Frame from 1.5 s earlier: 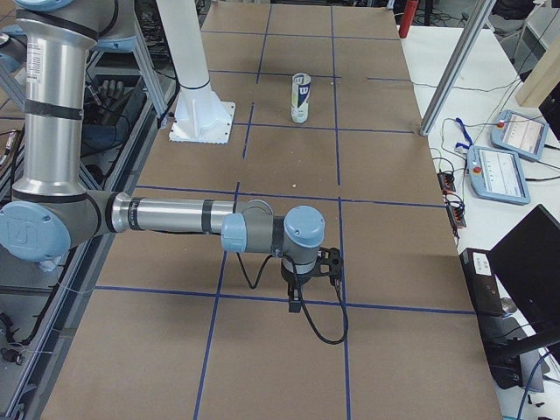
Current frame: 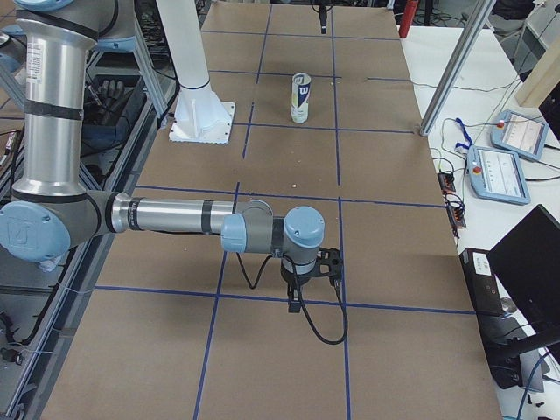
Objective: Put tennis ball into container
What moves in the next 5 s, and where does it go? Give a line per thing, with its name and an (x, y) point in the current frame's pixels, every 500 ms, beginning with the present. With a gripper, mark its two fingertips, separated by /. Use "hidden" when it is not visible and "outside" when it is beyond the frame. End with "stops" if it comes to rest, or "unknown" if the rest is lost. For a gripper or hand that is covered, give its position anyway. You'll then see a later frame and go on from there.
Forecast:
yellow tennis ball: hidden hidden hidden hidden hidden hidden hidden hidden (302, 76) (302, 67) (301, 50)
robot's left gripper: (323, 31)/(323, 38) (312, 56)/(312, 64) (308, 67)/(309, 76) (306, 75)/(307, 85) (306, 80)/(306, 90) (306, 81)/(306, 91) (305, 81)/(305, 91) (303, 83)/(303, 92) (303, 84)/(303, 91) (302, 66)/(302, 72) (302, 39)/(303, 45)

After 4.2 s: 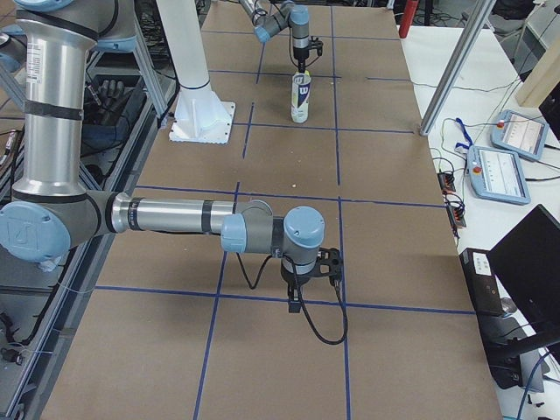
yellow tennis ball: (302, 76) (302, 59) (301, 43) (303, 43) (304, 55) (304, 63) (303, 69) (302, 75) (301, 80) stops
robot's left gripper: (302, 80)/(302, 86) (304, 50)/(305, 56) (301, 38)/(302, 44) (302, 49)/(305, 55) (302, 63)/(306, 69) (302, 70)/(307, 77) (303, 72)/(307, 80) (302, 73)/(306, 81) (300, 70)/(306, 81) (299, 63)/(303, 74) (319, 40)/(318, 50)

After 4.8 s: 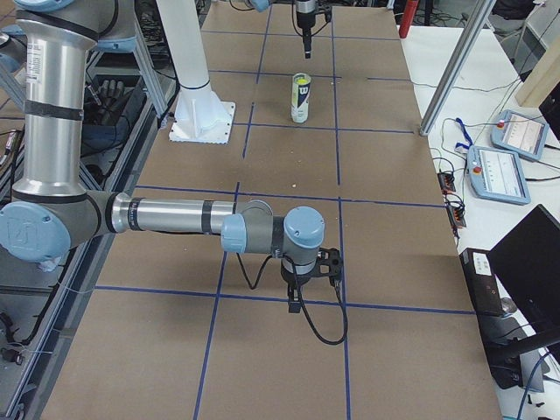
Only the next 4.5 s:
robot's left gripper: (308, 51)/(308, 61) (330, 24)/(327, 33) outside/(324, 5) outside stops

